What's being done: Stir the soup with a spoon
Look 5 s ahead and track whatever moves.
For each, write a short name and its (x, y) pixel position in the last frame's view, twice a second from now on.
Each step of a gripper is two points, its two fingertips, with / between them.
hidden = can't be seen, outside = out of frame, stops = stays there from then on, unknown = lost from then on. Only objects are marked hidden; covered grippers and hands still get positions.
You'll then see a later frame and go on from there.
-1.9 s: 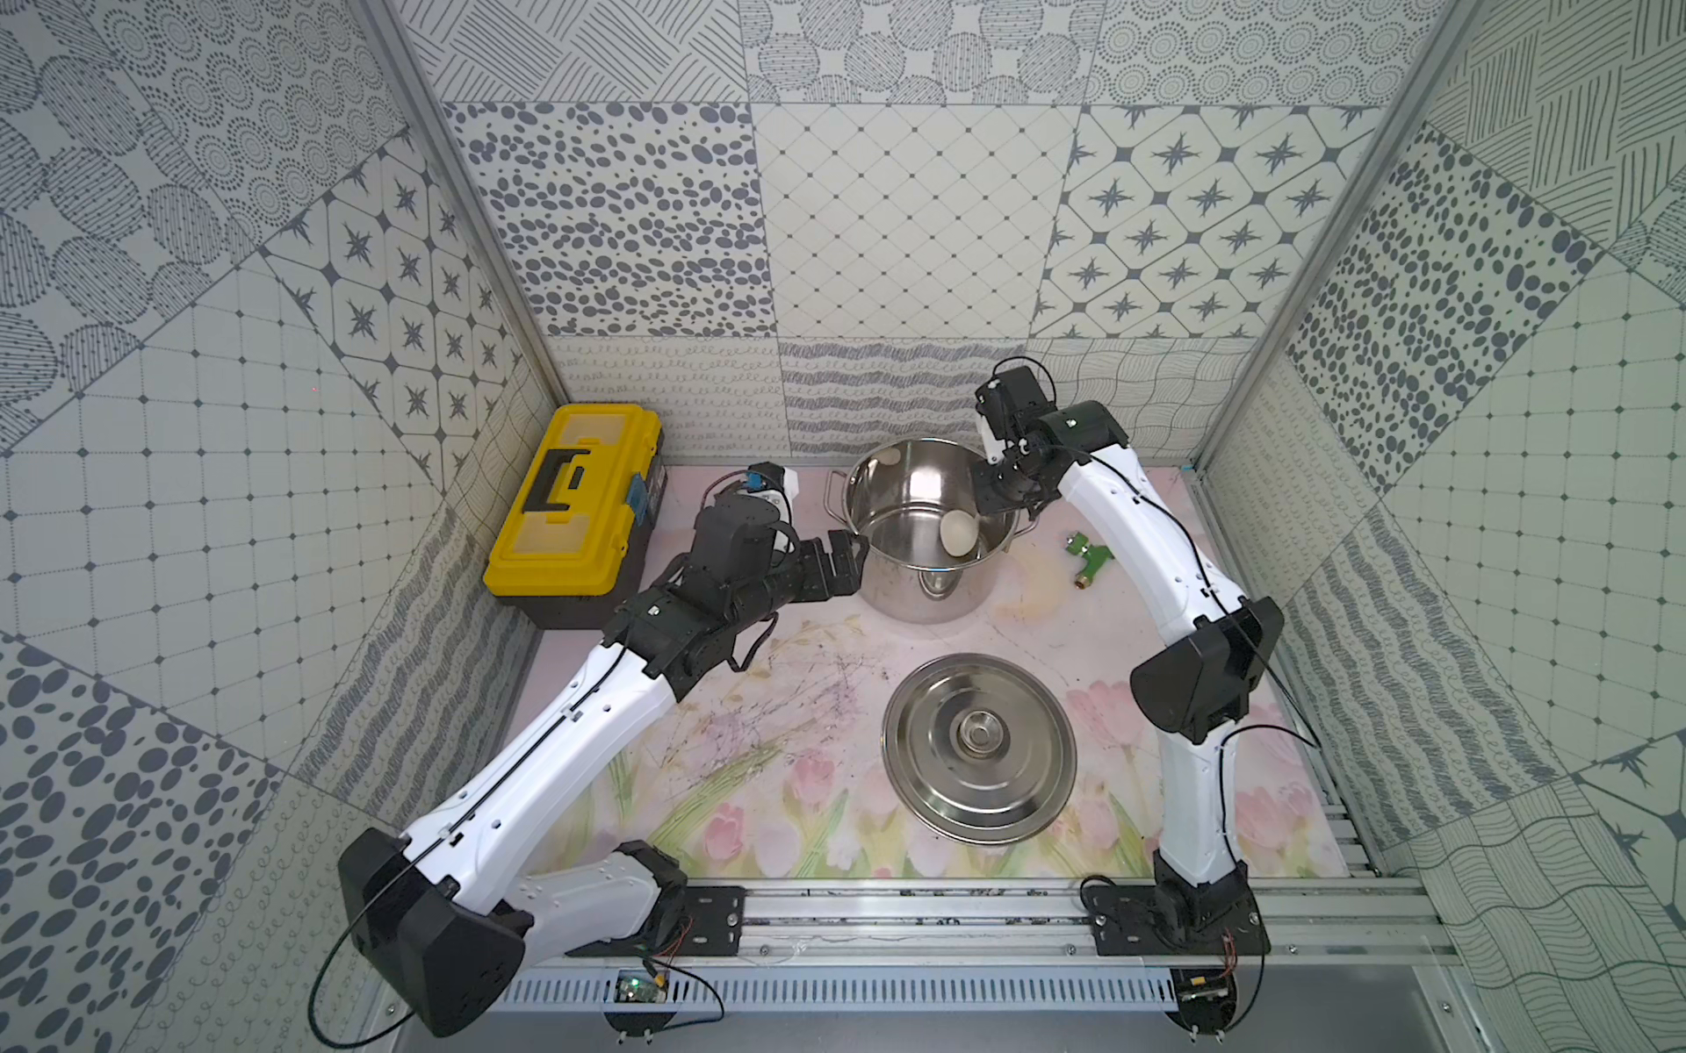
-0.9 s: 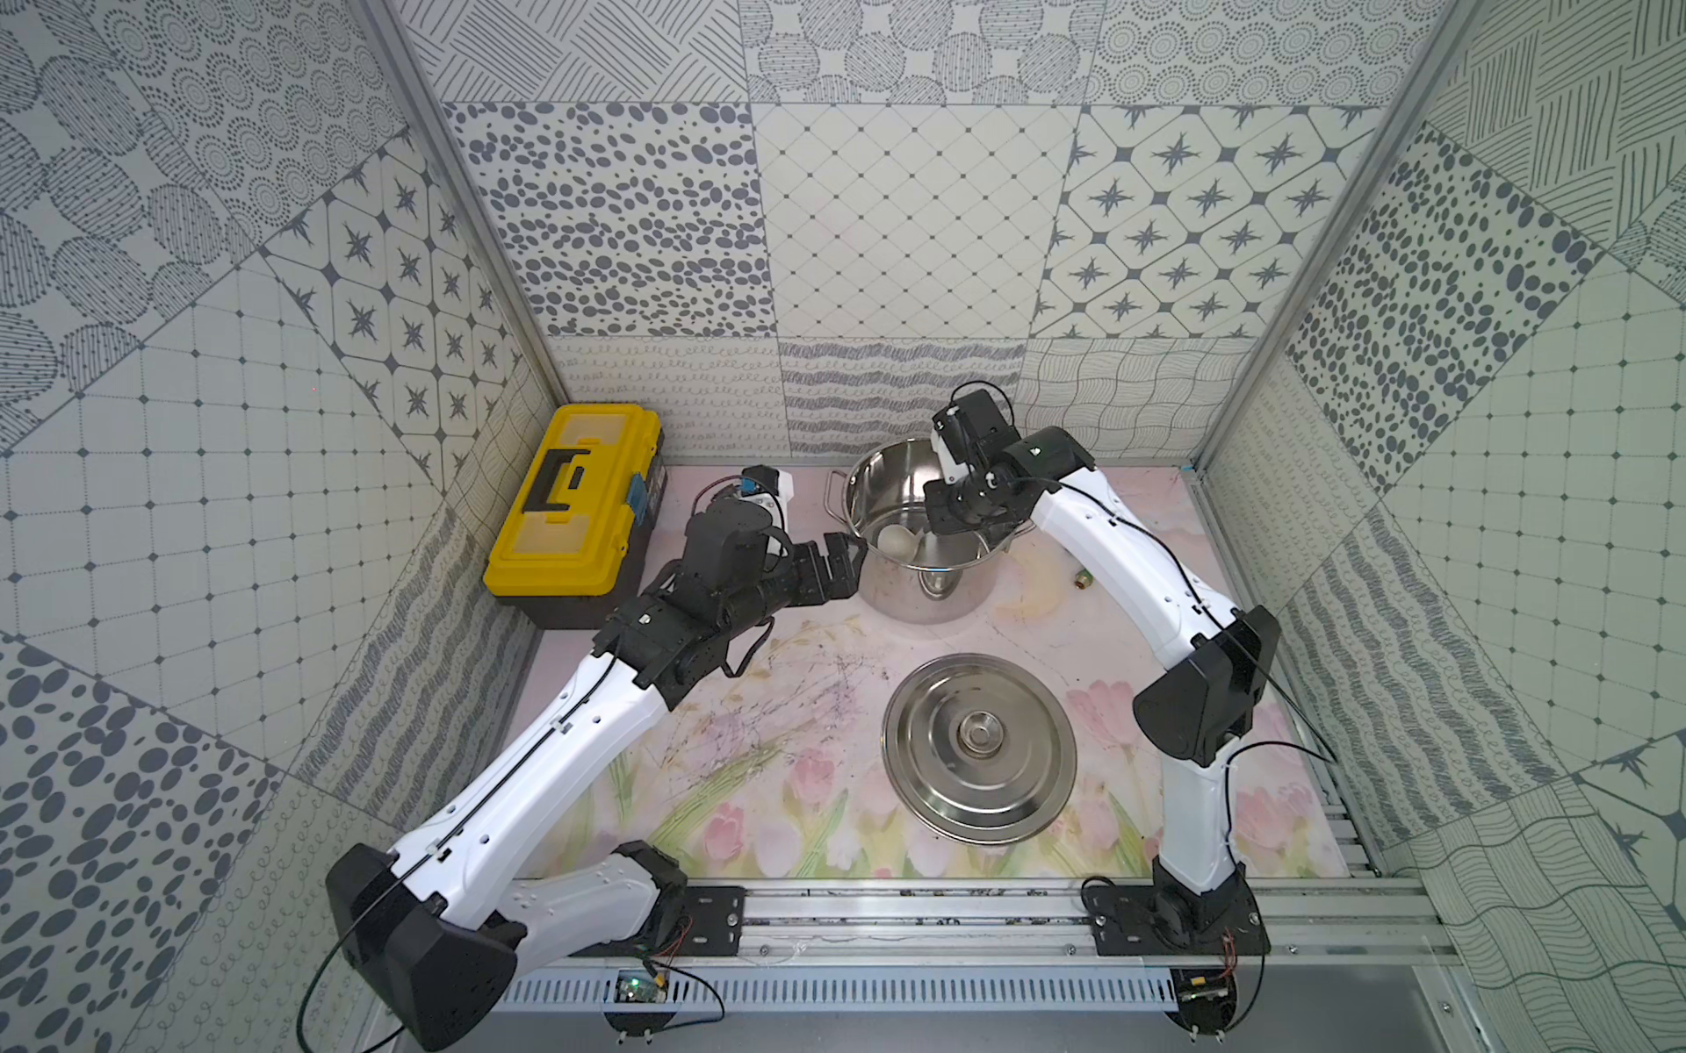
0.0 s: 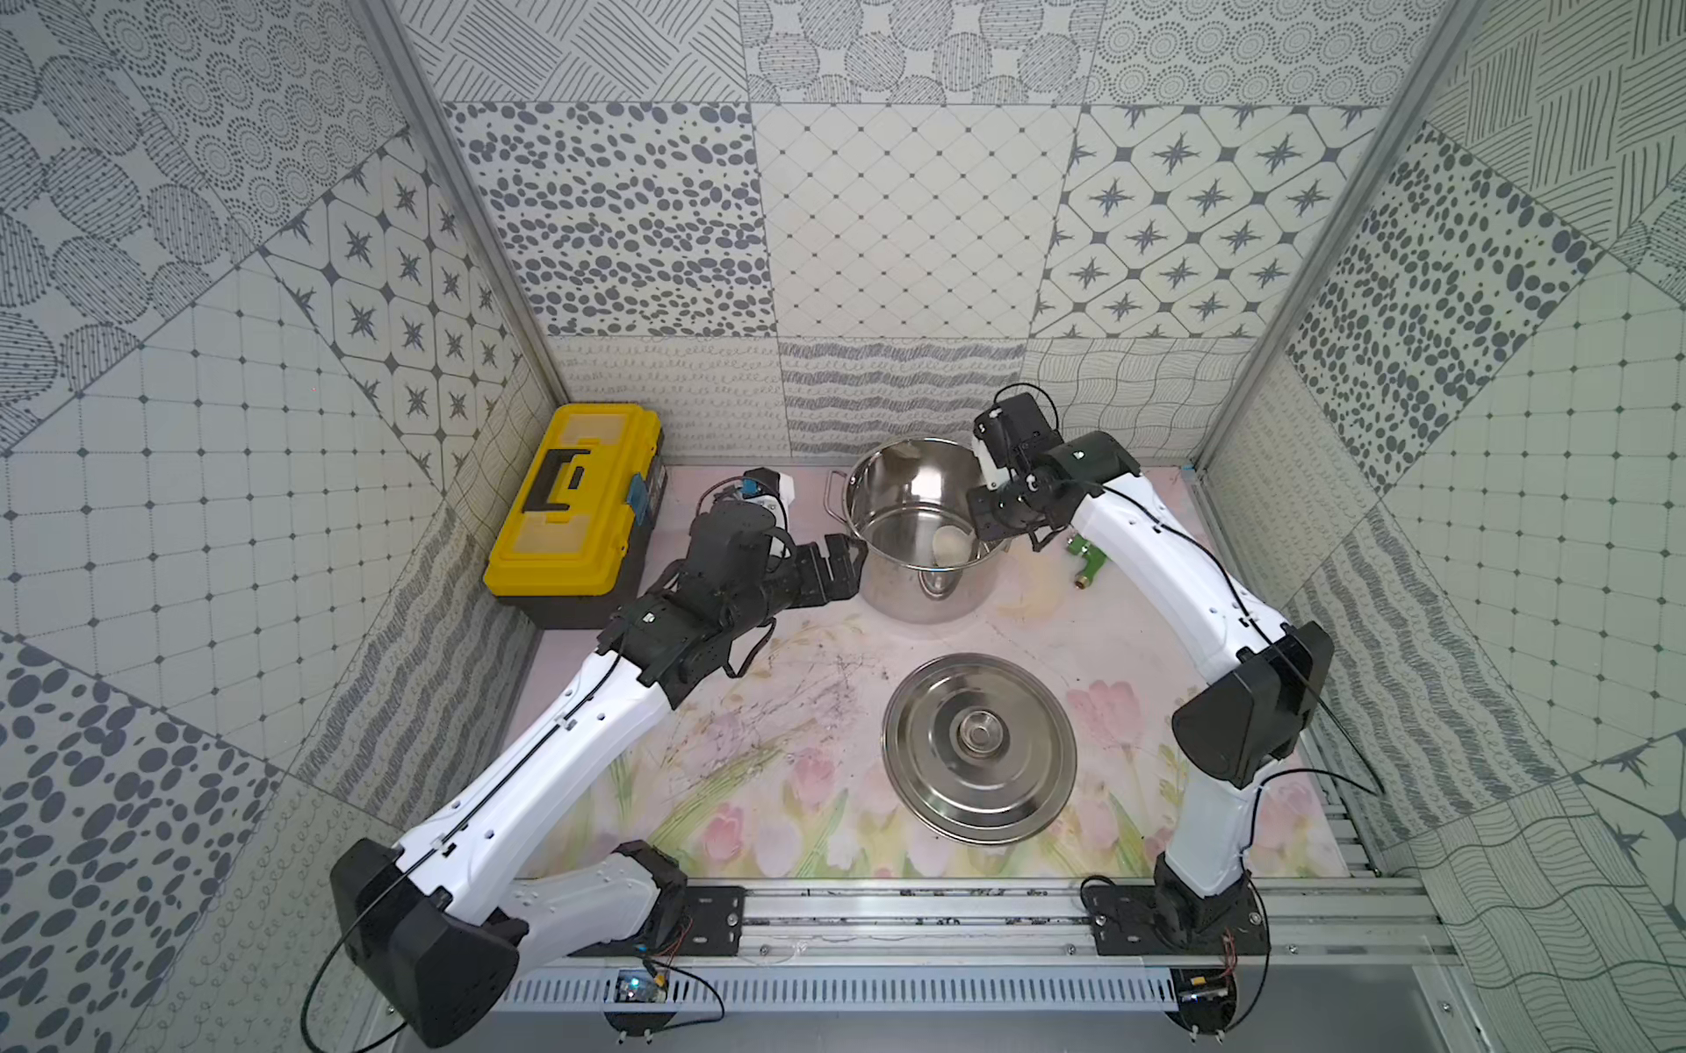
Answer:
cream spoon with grey handle: (967, 526) (917, 526) (945, 489) (962, 532) (922, 514) (940, 507) (975, 515) (939, 522) (932, 493) (968, 505) (954, 534)
robot's right gripper: (985, 521)/(994, 519) (938, 519)/(946, 517) (959, 479)/(967, 478) (980, 519)/(988, 517) (936, 514)/(944, 513) (958, 476)/(966, 475) (998, 504)/(1006, 503) (955, 528)/(963, 526) (941, 476)/(949, 475) (989, 494)/(997, 492) (980, 532)/(988, 530)

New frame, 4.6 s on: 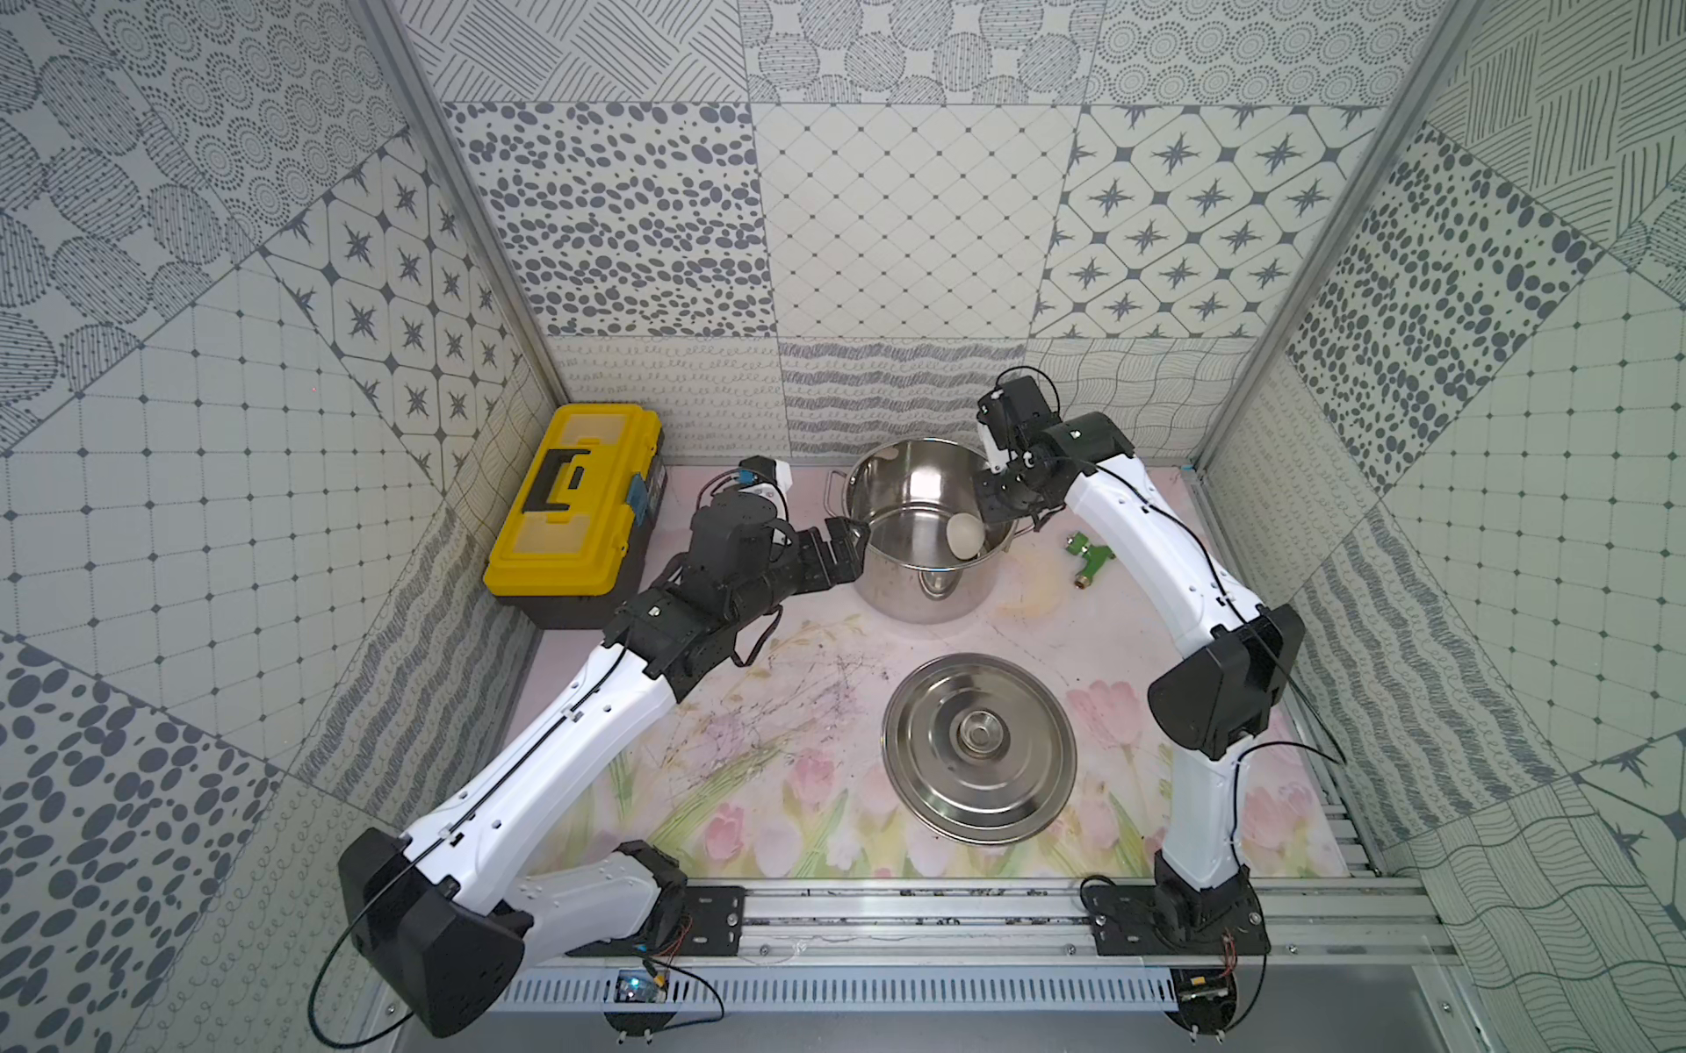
cream spoon with grey handle: (977, 513) (948, 540) (931, 505) (967, 512) (944, 537) (916, 513) (952, 514) (947, 539) (905, 515) (941, 503) (974, 524)
robot's right gripper: (994, 505)/(1002, 503) (968, 535)/(976, 534) (940, 495)/(948, 494) (993, 498)/(1001, 498) (970, 536)/(978, 534) (927, 501)/(935, 500) (974, 498)/(982, 496) (977, 534)/(985, 533) (918, 509)/(926, 508) (955, 477)/(964, 476) (995, 519)/(1004, 517)

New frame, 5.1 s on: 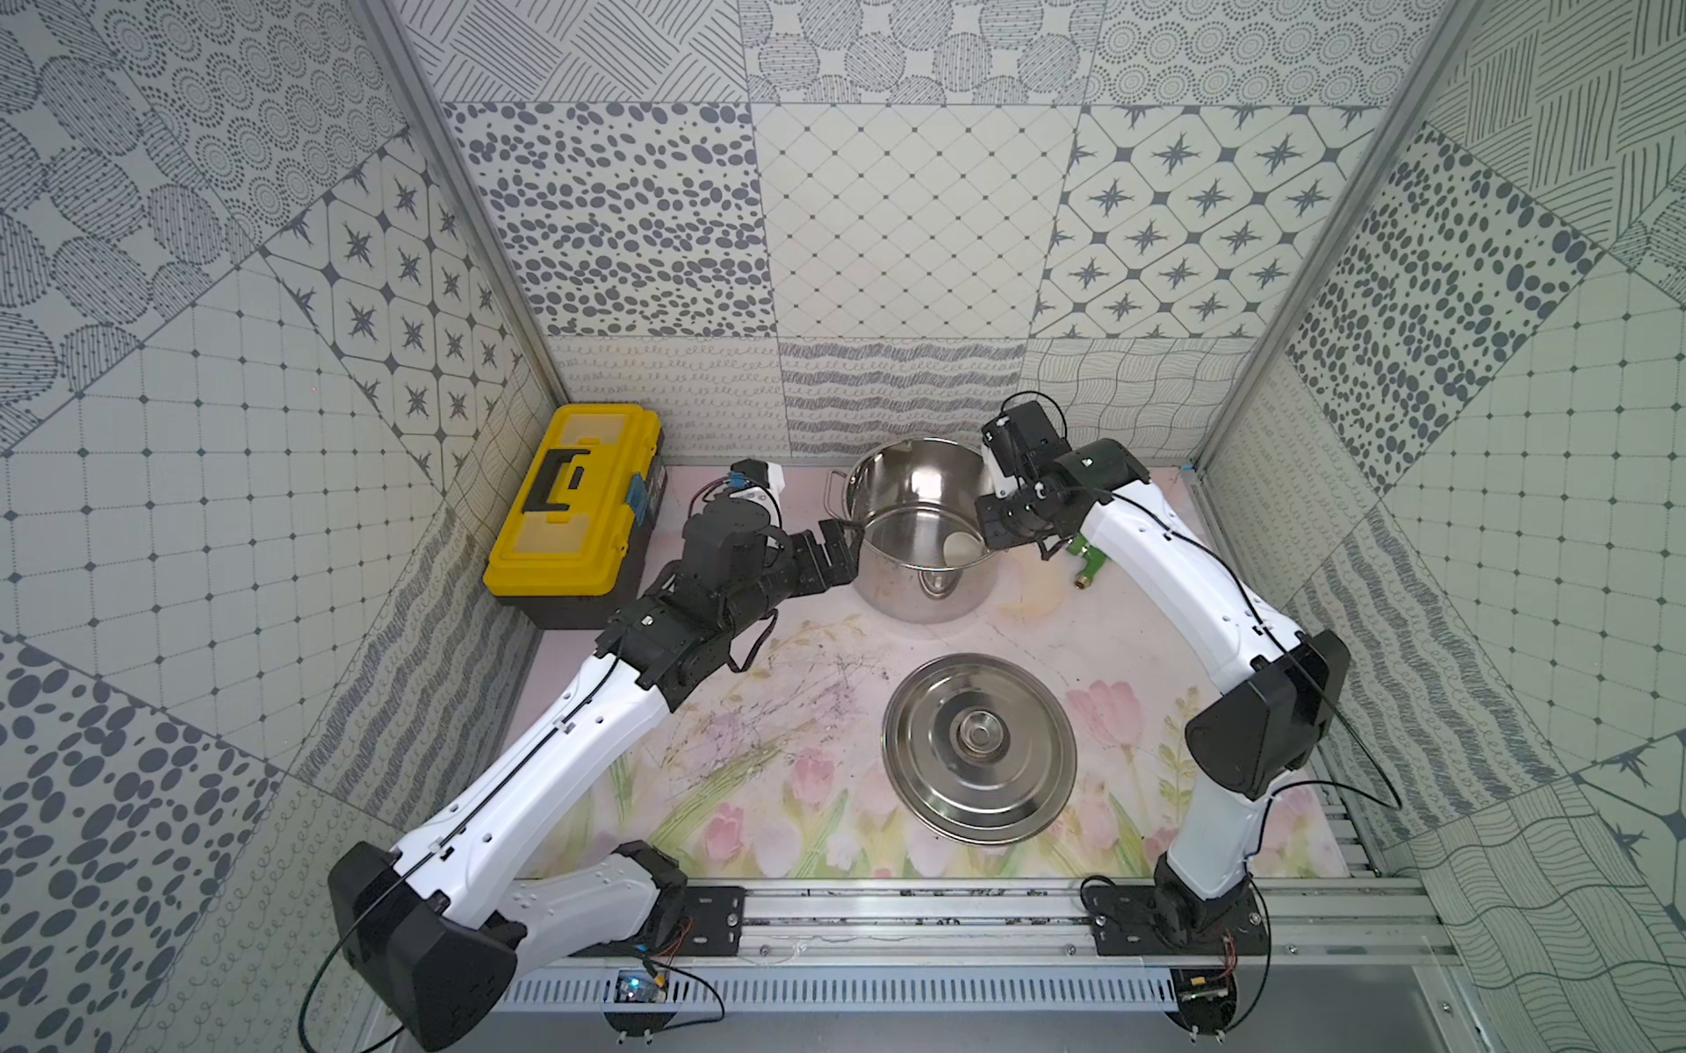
cream spoon with grey handle: (977, 532) (909, 540) (927, 498) (964, 524) (954, 530) (947, 494) (979, 521) (931, 527) (943, 498) (974, 511) (950, 519)
robot's right gripper: (995, 530)/(1003, 528) (928, 533)/(936, 532) (944, 487)/(952, 486) (998, 520)/(1007, 519) (945, 534)/(953, 532) (947, 481)/(955, 479) (1005, 516)/(1014, 515) (950, 534)/(958, 532) (946, 471)/(954, 470) (998, 507)/(1006, 505) (967, 537)/(975, 536)

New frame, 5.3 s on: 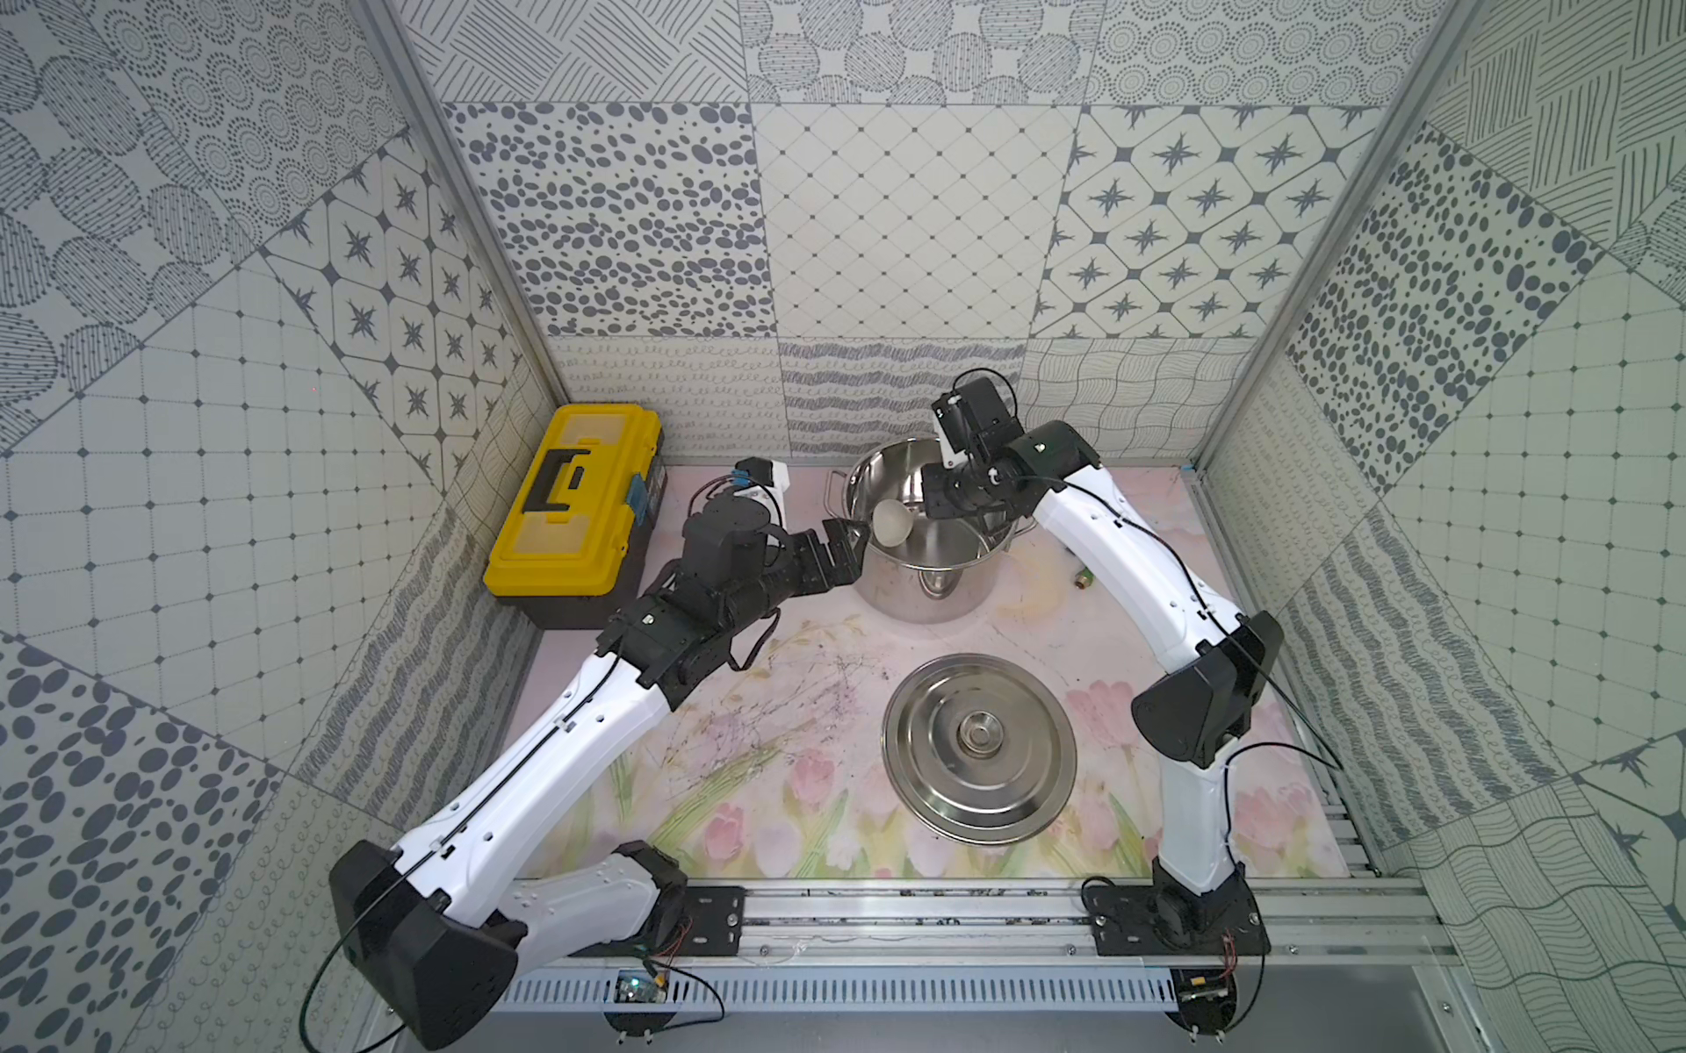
cream spoon with grey handle: (914, 508) (952, 515) (986, 517) (1000, 498) (1022, 495) (897, 572) (809, 602) (788, 604) (790, 621) stops
robot's left gripper: (804, 535)/(864, 524) (800, 537)/(860, 526) (802, 538)/(863, 527) (803, 533)/(863, 523) (805, 521)/(866, 512) (792, 493)/(854, 483) (771, 503)/(830, 486) (768, 526)/(823, 507) (774, 532)/(834, 519) (735, 563)/(804, 557) (692, 619)/(754, 613)
robot's right gripper: (937, 497)/(945, 496) (983, 483)/(992, 483) (1001, 527)/(1010, 528) (1024, 499)/(1032, 500) (1076, 509)/(1084, 511) (931, 610)/(937, 612) (848, 621)/(853, 625) (796, 631)/(824, 666) (839, 641)/(883, 658) (1082, 547)/(1149, 565) (1114, 592)/(1178, 609)

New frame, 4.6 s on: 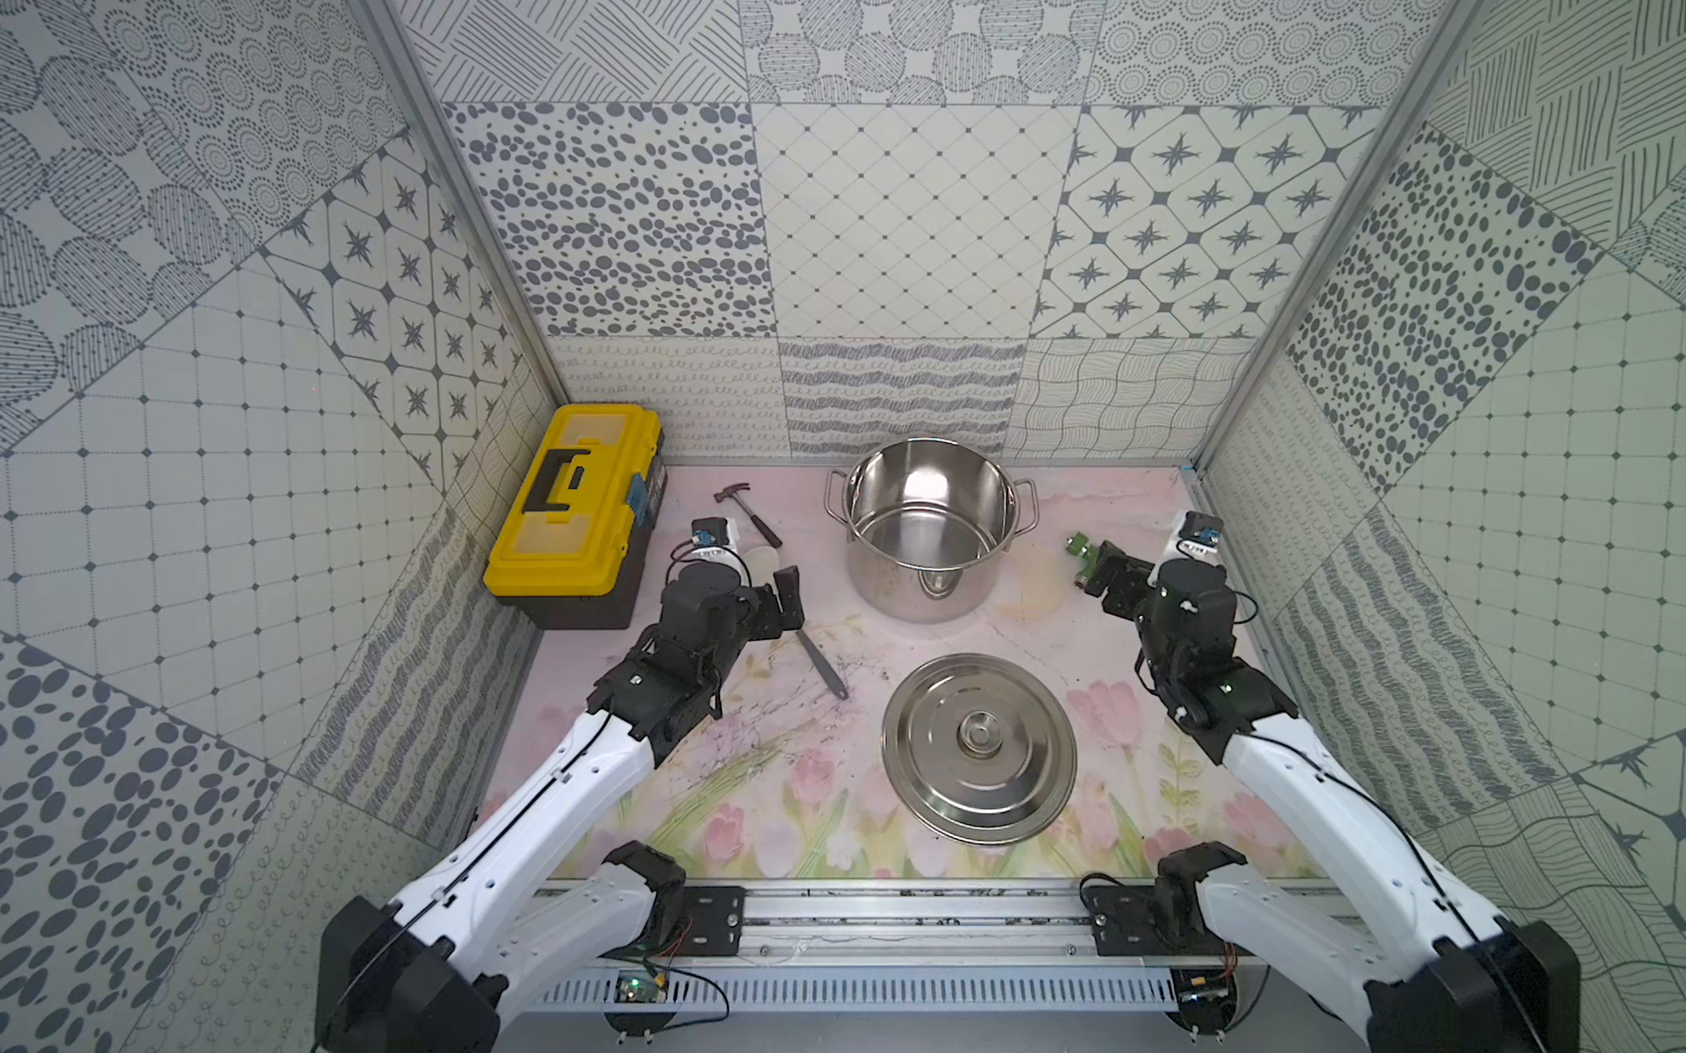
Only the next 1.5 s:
robot's left gripper: (725, 574)/(792, 567) (689, 620)/(752, 615) (681, 635)/(742, 631) (683, 616)/(744, 613)
robot's right gripper: (1103, 546)/(1170, 567) (1116, 594)/(1179, 611) (1083, 599)/(1143, 605) (1080, 594)/(1141, 599)

